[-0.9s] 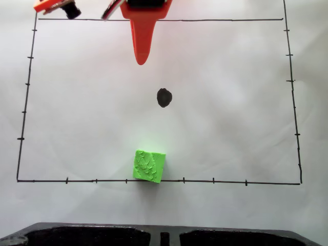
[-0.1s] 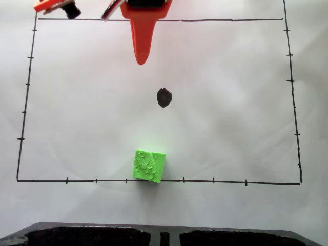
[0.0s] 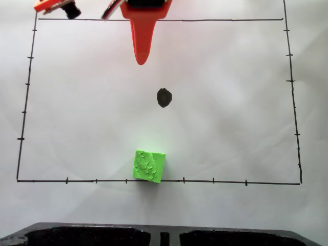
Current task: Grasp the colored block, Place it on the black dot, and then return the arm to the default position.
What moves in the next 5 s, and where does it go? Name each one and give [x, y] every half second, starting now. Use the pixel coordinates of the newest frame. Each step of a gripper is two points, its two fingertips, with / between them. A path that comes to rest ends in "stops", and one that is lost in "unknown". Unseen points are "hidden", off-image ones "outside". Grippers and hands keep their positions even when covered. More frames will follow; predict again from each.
green block: [149, 166] [149, 166] [149, 166] [149, 166] [149, 166] hidden hidden hidden hidden [169, 102] [163, 92]
gripper: [140, 68]/[140, 68] [145, 82]/[145, 82] [145, 117]/[141, 124] [144, 138]/[128, 172] [142, 146]/[125, 188] [157, 157]/[145, 197] [159, 154]/[152, 179] [152, 154]/[147, 171] [171, 128]/[167, 146] [175, 95]/[173, 112] [170, 87]/[168, 103]

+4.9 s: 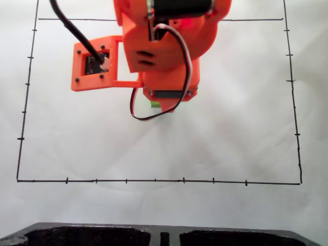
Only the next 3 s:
gripper: [170, 86]/[168, 103] [167, 85]/[165, 108] [171, 68]/[169, 118] [171, 36]/[183, 84] [145, 34]/[149, 47] [141, 46]/[141, 46] [141, 62]/[141, 62]

